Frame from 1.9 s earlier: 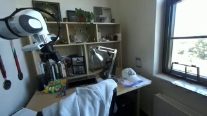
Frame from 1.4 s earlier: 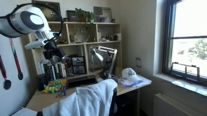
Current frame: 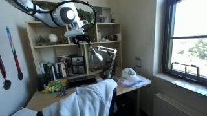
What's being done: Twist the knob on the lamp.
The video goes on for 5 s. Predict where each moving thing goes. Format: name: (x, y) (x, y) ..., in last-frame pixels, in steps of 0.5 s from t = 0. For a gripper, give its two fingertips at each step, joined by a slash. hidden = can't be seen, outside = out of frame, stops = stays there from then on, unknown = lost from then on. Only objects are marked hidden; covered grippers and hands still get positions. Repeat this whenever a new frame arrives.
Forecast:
gripper: (90, 46)/(80, 47) (92, 46)/(83, 47) (93, 48)/(87, 48) (92, 48)/(90, 49) (92, 48)/(90, 48) (92, 48)/(90, 48) (92, 48)/(90, 48) (92, 47)/(90, 48) (92, 47)/(90, 48) stops

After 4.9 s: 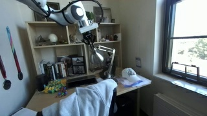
silver desk lamp: (103, 61) (103, 61) (103, 61) (102, 62) (101, 62) (100, 62) (99, 62) (101, 61) stops
gripper: (93, 47)/(92, 48) (94, 47)/(93, 48) (93, 47)/(92, 48) (92, 48)/(90, 48) (91, 47)/(90, 48) (90, 47)/(89, 48) (89, 47)/(88, 47) (90, 45)/(89, 46) (92, 44)/(91, 45) (92, 43)/(91, 44) (91, 44)/(89, 44)

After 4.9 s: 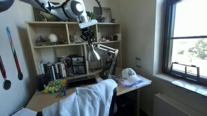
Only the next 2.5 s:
gripper: (91, 43)/(90, 44) (91, 44)/(89, 44) (91, 43)/(89, 44) (91, 42)/(89, 43) (92, 40)/(87, 41) (91, 37)/(82, 39)

